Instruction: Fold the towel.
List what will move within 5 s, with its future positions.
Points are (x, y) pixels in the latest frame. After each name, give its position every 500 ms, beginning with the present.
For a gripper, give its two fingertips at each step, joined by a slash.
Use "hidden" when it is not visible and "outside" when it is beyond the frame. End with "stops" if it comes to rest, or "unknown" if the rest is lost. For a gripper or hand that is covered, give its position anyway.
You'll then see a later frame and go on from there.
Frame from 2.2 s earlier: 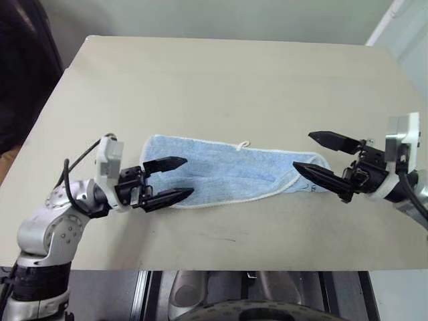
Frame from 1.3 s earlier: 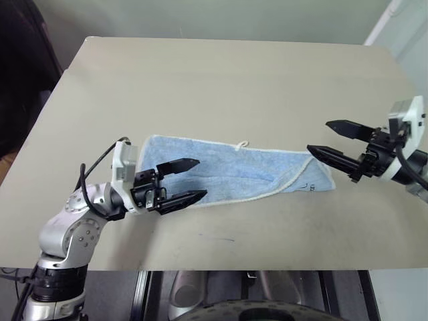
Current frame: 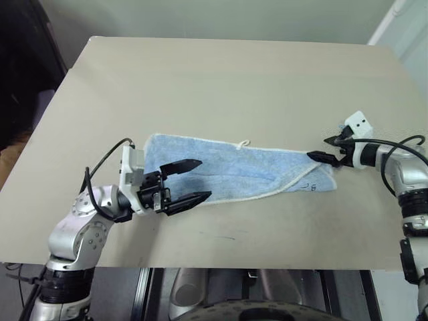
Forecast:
light blue towel: (229, 172) (229, 172) (229, 172) (229, 172) (229, 170) (230, 168) (235, 159) (247, 141) (257, 134) (257, 138) (257, 140)
left gripper: (203, 162)/(212, 193) (205, 159)/(215, 190) (211, 159)/(221, 190) (218, 154)/(230, 186) (211, 144)/(224, 174) (172, 122)/(189, 144) (130, 114)/(149, 125) (132, 126)/(148, 133) (161, 133)/(174, 143) (176, 127)/(188, 140) (182, 125)/(196, 137)
right gripper: (324, 140)/(306, 154) (318, 151)/(303, 166) (318, 148)/(304, 159) (315, 152)/(307, 159) (314, 146)/(308, 150) (313, 130)/(308, 135) (322, 100)/(314, 108) (350, 48)/(338, 60) (359, 33)/(347, 47) (353, 41)/(341, 56) (348, 50)/(336, 64)

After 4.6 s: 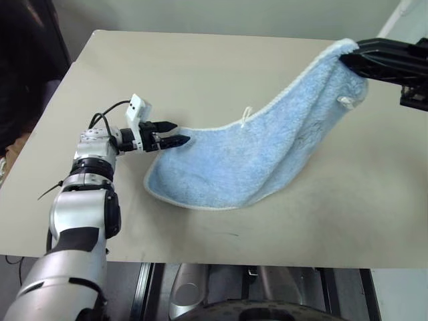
light blue towel: (257, 138) (257, 141) (258, 143) (258, 133) (236, 88) (214, 75) (211, 131) (208, 176) (210, 178) (214, 176) (216, 174)
left gripper: (178, 126)/(191, 138) (184, 125)/(197, 137) (189, 134)/(195, 139) (175, 118)/(175, 119) (129, 61)/(130, 62) (99, 58)/(100, 60) (99, 133)/(100, 134) (88, 185)/(89, 187) (95, 166)/(96, 167) (119, 151)/(120, 152) (127, 146)/(128, 147)
right gripper: (352, 43)/(339, 58) (347, 51)/(335, 65) (346, 55)/(334, 69) (353, 44)/(341, 57) (346, 21)/(336, 31) (327, 50)/(321, 57) (322, 132)/(317, 139) (322, 199)/(317, 206) (323, 180)/(317, 186) (313, 167)/(307, 173) (314, 162)/(309, 167)

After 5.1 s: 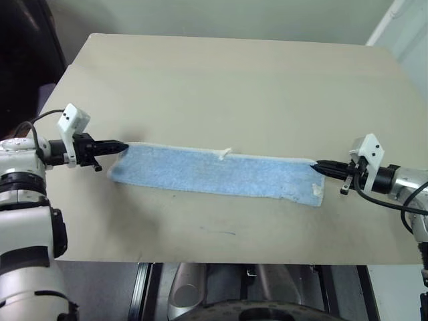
light blue towel: (217, 174) (218, 174) (217, 174) (218, 174) (219, 174) (221, 174) (223, 175) (224, 175) (227, 175) (229, 175) (223, 174)
left gripper: (128, 145)/(128, 146) (133, 144)/(134, 145) (111, 123)/(129, 135) (137, 131)/(151, 150) (171, 146)/(177, 172) (199, 163)/(200, 195) (211, 172)/(209, 206) (213, 173)/(211, 206) (214, 172)/(212, 205) (215, 171)/(213, 204) (212, 158)/(213, 189)
right gripper: (315, 161)/(310, 166) (311, 161)/(306, 166) (319, 152)/(307, 168) (305, 169)/(299, 175) (299, 190)/(296, 186) (301, 201)/(300, 190) (308, 207)/(308, 189) (317, 206)/(318, 186) (326, 202)/(324, 189) (334, 198)/(330, 192) (312, 185)/(310, 181)

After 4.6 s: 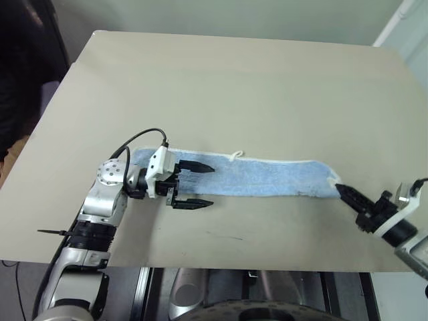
light blue towel: (231, 174) (221, 174) (212, 174) (202, 174) (198, 173) (196, 173) (194, 173) (192, 173) (190, 174) stops
left gripper: (215, 171)/(214, 203) (211, 155)/(213, 186) (207, 139)/(212, 170) (206, 134)/(212, 164) (205, 134)/(212, 165) (209, 136)/(214, 160) (220, 154)/(222, 162) (235, 187)/(237, 186) (225, 196)/(227, 194) (179, 186)/(181, 183) (132, 176)/(134, 172)
right gripper: (337, 189)/(335, 185) (306, 184)/(304, 180) (275, 178)/(272, 176) (241, 175)/(238, 174) (224, 177)/(219, 177) (229, 164)/(222, 167) (248, 140)/(242, 143) (239, 161)/(237, 161) (235, 165)/(232, 167) (232, 157)/(225, 172) (229, 150)/(219, 176)

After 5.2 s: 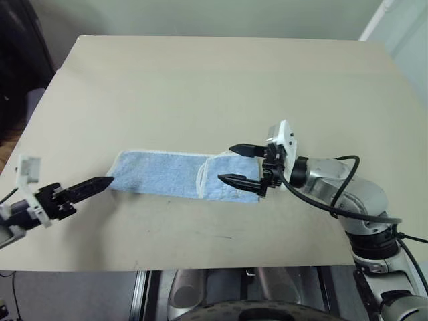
light blue towel: (186, 175) (185, 175) (184, 175) (184, 174) (190, 172) (205, 169) (216, 170) (221, 172) (224, 173) stops
left gripper: (112, 180)/(114, 177) (112, 183)/(115, 174) (112, 186)/(115, 171) (113, 181)/(116, 172) (133, 160)/(135, 158) (181, 145)/(183, 143) (219, 166)/(221, 164) (241, 179)/(242, 178) (248, 180)/(251, 179) (226, 155)/(231, 158) (206, 143)/(210, 151)
right gripper: (229, 148)/(217, 176) (230, 148)/(218, 174) (231, 148)/(218, 173) (232, 148)/(219, 173) (241, 146)/(227, 171) (257, 140)/(242, 165) (267, 136)/(250, 161) (271, 138)/(253, 161) (274, 139)/(255, 162) (261, 140)/(249, 154) (237, 146)/(235, 149)

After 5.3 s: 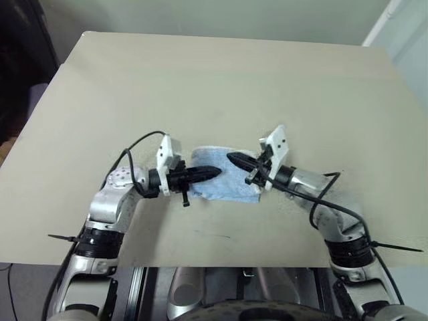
light blue towel: (224, 174) (224, 175) (223, 177) (222, 177) (218, 176) (214, 176) (215, 175) (220, 171) (228, 168) (312, 145) (362, 113)
left gripper: (220, 170)/(222, 171) (219, 170)/(222, 175) (211, 145)/(220, 167) (202, 146)/(213, 171) (197, 154)/(207, 180) (197, 155)/(208, 181) (197, 154)/(208, 180) (198, 148)/(209, 174) (202, 145)/(213, 170) (209, 133)/(219, 156) (213, 130)/(223, 152)
right gripper: (229, 154)/(227, 155) (231, 160)/(226, 165) (250, 141)/(233, 159) (262, 176)/(257, 176) (245, 179)/(237, 179) (241, 179)/(232, 178) (237, 182)/(233, 181) (243, 177)/(239, 175) (251, 171)/(247, 170) (324, 143)/(321, 141) (372, 106)/(370, 102)

